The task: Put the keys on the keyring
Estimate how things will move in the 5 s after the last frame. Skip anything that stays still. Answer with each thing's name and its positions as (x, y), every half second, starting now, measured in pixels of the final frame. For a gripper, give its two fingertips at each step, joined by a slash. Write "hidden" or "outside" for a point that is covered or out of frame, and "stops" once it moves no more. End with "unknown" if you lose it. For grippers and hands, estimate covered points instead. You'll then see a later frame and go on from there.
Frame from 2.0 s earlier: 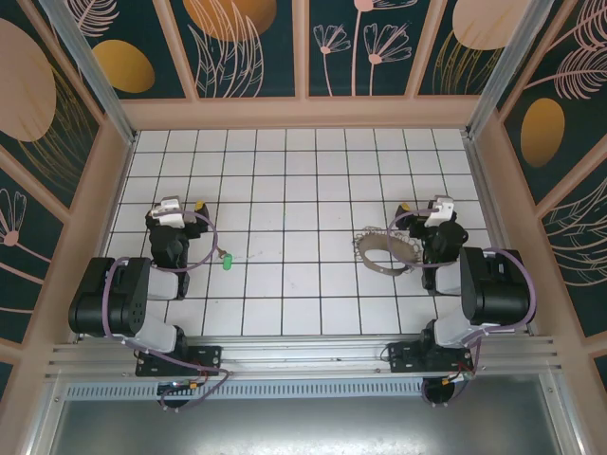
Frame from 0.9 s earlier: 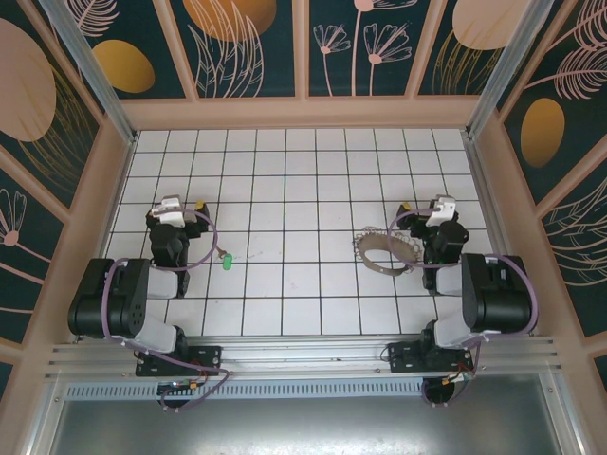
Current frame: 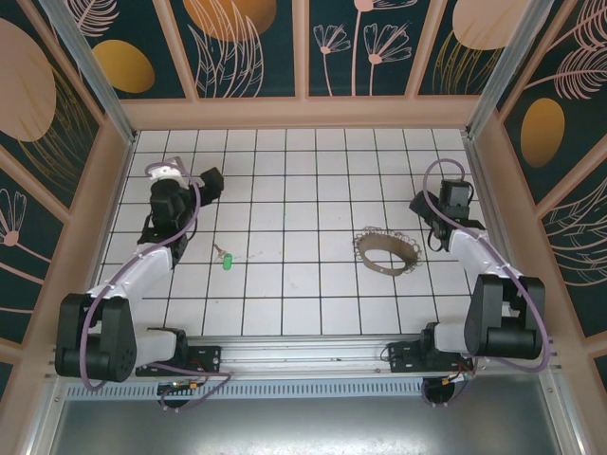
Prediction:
metal key holder plate with keyrings: (387, 252) (387, 252) (385, 251) (360, 240) (325, 224) (313, 218) stops
robot's left gripper: (184, 181)/(212, 170) (244, 197)/(271, 190) (258, 202)/(285, 197) (260, 203)/(287, 198) (260, 209)/(287, 204) (261, 210)/(287, 205) (308, 201)/(330, 207) (326, 212)/(342, 220) (330, 213)/(345, 221) (333, 213)/(348, 221) (329, 215)/(343, 223)
robot's right gripper: (421, 201)/(442, 217) (414, 237)/(434, 255) (400, 248)/(418, 262) (376, 237)/(392, 247) (334, 206)/(351, 213) (332, 186)/(354, 196) (370, 216)/(394, 231) (383, 219)/(405, 236) stops

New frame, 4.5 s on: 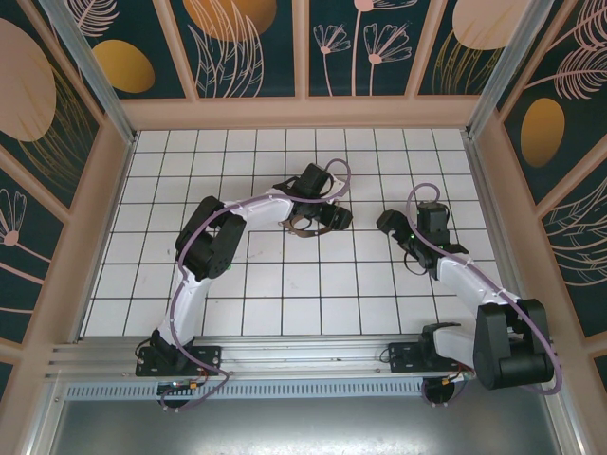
robot's left gripper: (333, 213)/(348, 221) (329, 215)/(343, 223) (334, 199)/(346, 208) (332, 213)/(342, 223) (333, 214)/(344, 224) (336, 215)/(343, 221) (338, 222)/(340, 224) (334, 211)/(344, 218) (289, 199)/(307, 203) (287, 198)/(305, 200) (292, 202)/(310, 205)
robot's right gripper: (383, 220)/(405, 237) (384, 221)/(405, 238) (382, 222)/(404, 240) (382, 223)/(403, 240) (382, 223)/(403, 241) (382, 223)/(403, 241) (382, 223)/(402, 241) (372, 221)/(391, 237) (344, 200)/(353, 207) (337, 206)/(344, 211) (326, 186)/(330, 189)

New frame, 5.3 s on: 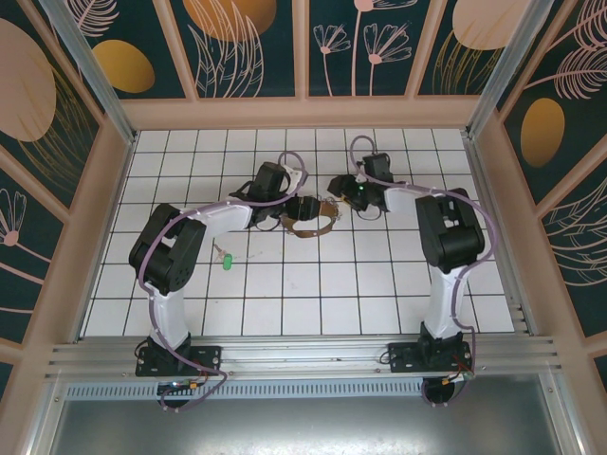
robot's left gripper: (302, 204)/(318, 207) (328, 205)/(338, 212) (329, 211)/(338, 218) (329, 212)/(338, 219) (331, 211)/(339, 218) (332, 215)/(340, 221) (332, 216)/(339, 221) (334, 218)/(335, 219) (336, 215)/(336, 215) (337, 205)/(337, 205) (329, 197)/(329, 197)
robot's right gripper: (330, 189)/(342, 197) (352, 202)/(373, 218) (365, 211)/(387, 229) (366, 213)/(387, 230) (366, 214)/(387, 231) (366, 214)/(387, 231) (366, 214)/(387, 231) (364, 196)/(384, 214) (354, 154)/(374, 176) (355, 131)/(374, 155) (351, 128)/(372, 151)

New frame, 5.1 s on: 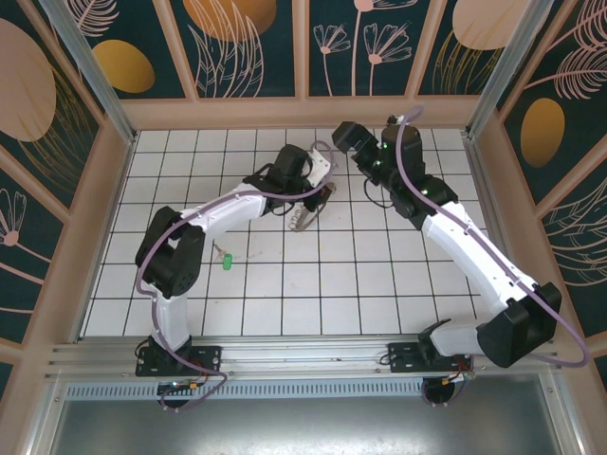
metal key holder plate with keyrings: (312, 206) (331, 198) (326, 193) (333, 199) (333, 202) (332, 202) (332, 202) (332, 200) (331, 188) (339, 178) (342, 170)
robot's left gripper: (328, 191)/(328, 191) (322, 180)/(322, 180) (322, 171)/(322, 171) (328, 177)/(328, 177) (334, 172)/(334, 172) (335, 176)/(335, 176) (336, 175)/(336, 175) (335, 174)/(335, 174) (332, 162)/(334, 172) (315, 131)/(324, 144) (320, 127)/(325, 137)
robot's right gripper: (341, 131)/(364, 153) (380, 142)/(402, 162) (374, 163)/(389, 173) (358, 169)/(362, 168) (346, 172)/(348, 169) (343, 172)/(345, 169) (339, 174)/(341, 171) (340, 173)/(340, 173) (343, 164)/(343, 164) (352, 145)/(352, 145) (355, 134)/(355, 134)

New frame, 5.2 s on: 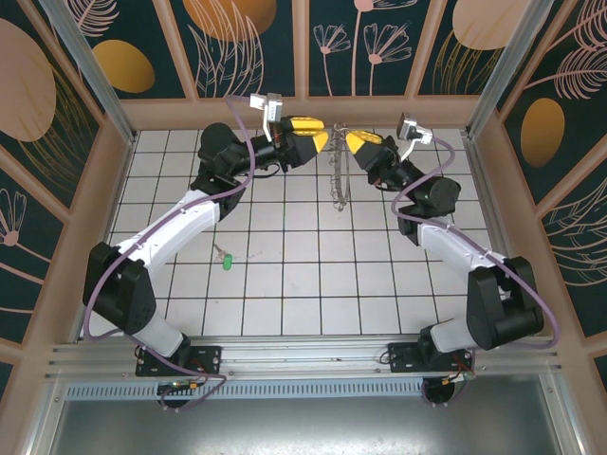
metal key holder plate with keyrings: (340, 167) (336, 166) (333, 166) (330, 166) (328, 166) (326, 166) (327, 169) (340, 171) (334, 189) (330, 181) (318, 180)
robot's left gripper: (321, 125)/(325, 134) (324, 124)/(325, 132) (324, 131)/(325, 137) (317, 131)/(320, 140) (319, 134)/(323, 142) (322, 133)/(325, 138) (325, 135)/(325, 135) (328, 139)/(328, 139) (328, 156)/(328, 156) (324, 148)/(324, 148) (321, 144)/(321, 144)
robot's right gripper: (350, 134)/(350, 134) (346, 132)/(346, 131) (342, 133)/(342, 133) (339, 133)/(339, 133) (336, 133)/(336, 133) (332, 135)/(332, 135) (333, 136)/(332, 134) (355, 135)/(360, 129) (359, 148)/(364, 142) (365, 153)/(370, 148) (351, 156)/(354, 149)

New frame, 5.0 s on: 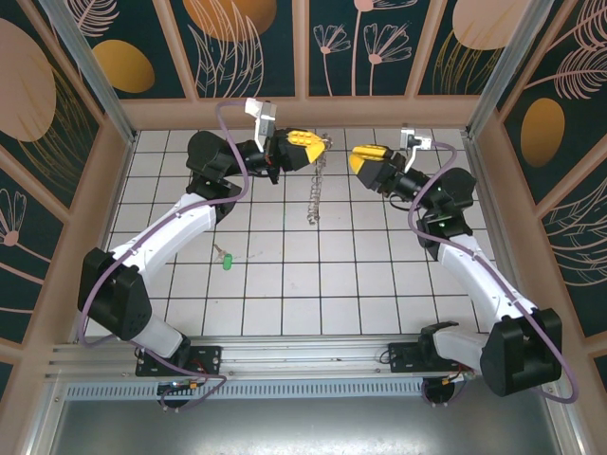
metal key holder plate with keyrings: (318, 180) (324, 184) (329, 186) (333, 188) (336, 187) (331, 185) (333, 173) (339, 163) (337, 167) (334, 166) (328, 164)
robot's left gripper: (321, 144)/(321, 144) (326, 145)/(326, 145) (332, 153)/(332, 153) (333, 155)/(333, 155) (333, 156)/(333, 156) (332, 142)/(333, 152) (323, 128)/(325, 136) (321, 120)/(321, 126) (326, 124)/(326, 130) (329, 128)/(329, 133) (331, 132)/(331, 132)
robot's right gripper: (351, 156)/(355, 149) (347, 157)/(349, 149) (343, 157)/(345, 150) (343, 154)/(344, 149) (337, 157)/(338, 154) (339, 152)/(339, 152) (350, 138)/(350, 138) (349, 129)/(349, 129) (343, 131)/(343, 130) stops

